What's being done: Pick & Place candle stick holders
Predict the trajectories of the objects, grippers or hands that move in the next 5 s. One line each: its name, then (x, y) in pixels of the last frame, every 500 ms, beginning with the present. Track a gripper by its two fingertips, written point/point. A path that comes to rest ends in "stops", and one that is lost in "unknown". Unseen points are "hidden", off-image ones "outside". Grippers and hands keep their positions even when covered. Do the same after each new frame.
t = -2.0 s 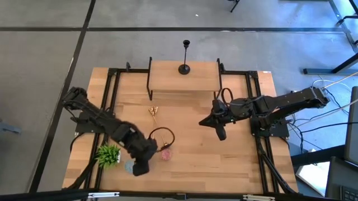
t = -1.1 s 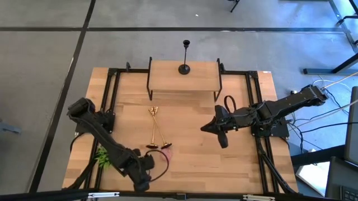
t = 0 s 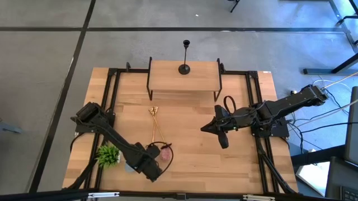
robot's left gripper: (145, 156)/(154, 167) (145, 160)/(155, 170) (144, 161)/(153, 172) (142, 163)/(151, 174) (142, 164)/(151, 175) (143, 165)/(151, 176) (144, 166)/(150, 175) (144, 167)/(151, 176) (163, 140)/(170, 148) (161, 91)/(169, 97) (152, 72)/(159, 79)
robot's right gripper: (201, 130)/(201, 130) (201, 132)/(201, 132) (201, 132)/(201, 132) (201, 132)/(201, 132) (201, 132)/(201, 131) (201, 131)/(201, 131) (201, 131)/(201, 131) (201, 131)/(201, 131) (201, 131)/(201, 131) (199, 127)/(199, 127) (198, 123)/(198, 123)

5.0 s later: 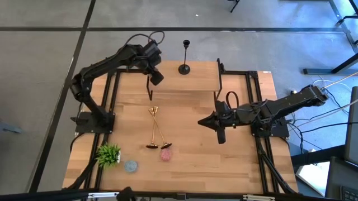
robot's left gripper: (152, 72)/(158, 79) (157, 71)/(162, 79) (157, 70)/(162, 78) (157, 70)/(161, 78) (157, 70)/(162, 78) (157, 69)/(161, 78) (157, 68)/(162, 77) (157, 68)/(161, 77) (157, 68)/(162, 77) (158, 66)/(163, 76) (160, 65)/(166, 75)

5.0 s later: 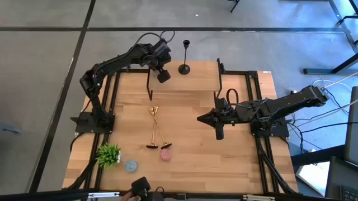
robot's left gripper: (161, 65)/(166, 74) (163, 61)/(169, 70) (168, 80)/(171, 90) (161, 118)/(162, 130) (153, 130)/(161, 142) (144, 143)/(154, 153) (127, 145)/(139, 151) (140, 138)/(150, 140) (151, 126)/(161, 126) (160, 126)/(169, 124) (159, 135)/(167, 135)
robot's right gripper: (197, 119)/(197, 119) (197, 119)/(197, 119) (198, 124)/(198, 124) (201, 135)/(201, 135) (201, 133)/(201, 133) (202, 135)/(202, 135) (216, 142)/(216, 142) (216, 139)/(216, 139) (215, 143)/(215, 143) (213, 139)/(213, 139) (213, 139)/(213, 139)

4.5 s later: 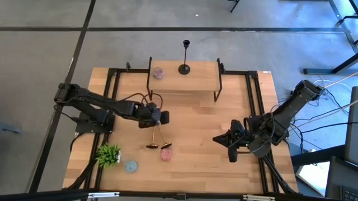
gold candlestick holder: (159, 129) (159, 129) (159, 129) (159, 129) (159, 129) (160, 129) (161, 128) (167, 124) (167, 111) (157, 83) (154, 55)
gold candlestick holder: (153, 128) (153, 128) (153, 128) (153, 128) (153, 128) (153, 128) (154, 127) (153, 120) (154, 112) (156, 102) (155, 100)
robot's left gripper: (160, 125)/(169, 123) (159, 135)/(167, 136) (158, 133)/(166, 133) (158, 133)/(166, 133) (159, 131)/(164, 131) (160, 129)/(164, 129) (162, 133)/(166, 133) (168, 131)/(168, 131) (177, 118)/(177, 118) (164, 85)/(164, 85) (159, 58)/(160, 58)
robot's right gripper: (213, 139)/(213, 139) (213, 139)/(213, 139) (212, 137)/(212, 137) (212, 137)/(212, 137) (212, 138)/(212, 138) (212, 138)/(212, 138) (212, 138)/(212, 138) (211, 138)/(211, 138) (211, 138)/(211, 138) (211, 138)/(211, 138) (208, 130)/(208, 130)

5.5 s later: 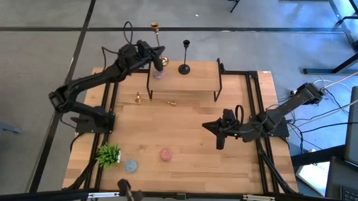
robot's left gripper: (165, 47)/(165, 47) (166, 46)/(166, 46) (164, 47)/(165, 47) (163, 48)/(164, 48) (163, 50)/(163, 50) (162, 50)/(162, 50) (161, 50)/(162, 50) (163, 50)/(163, 50) (163, 52)/(163, 52) (162, 52)/(163, 52) (160, 53)/(161, 55)

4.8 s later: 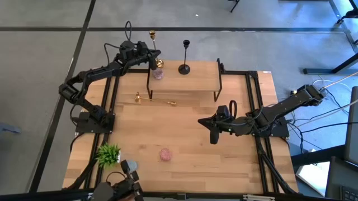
robot's left gripper: (160, 51)/(161, 52) (160, 55)/(162, 57) (158, 54)/(161, 56) (158, 56)/(160, 58) (154, 56)/(157, 59) (147, 64)/(150, 67) (144, 69)/(146, 71) (150, 95)/(151, 97) (153, 117)/(153, 118) (156, 141)/(157, 144) (162, 154)/(163, 157)
robot's right gripper: (198, 121)/(198, 121) (198, 121)/(198, 121) (198, 122)/(198, 122) (198, 122)/(198, 122) (198, 121)/(198, 121) (198, 121)/(198, 121) (198, 123)/(198, 123) (198, 131)/(198, 131) (204, 150)/(204, 150) (206, 151)/(206, 151) (208, 155)/(208, 155)

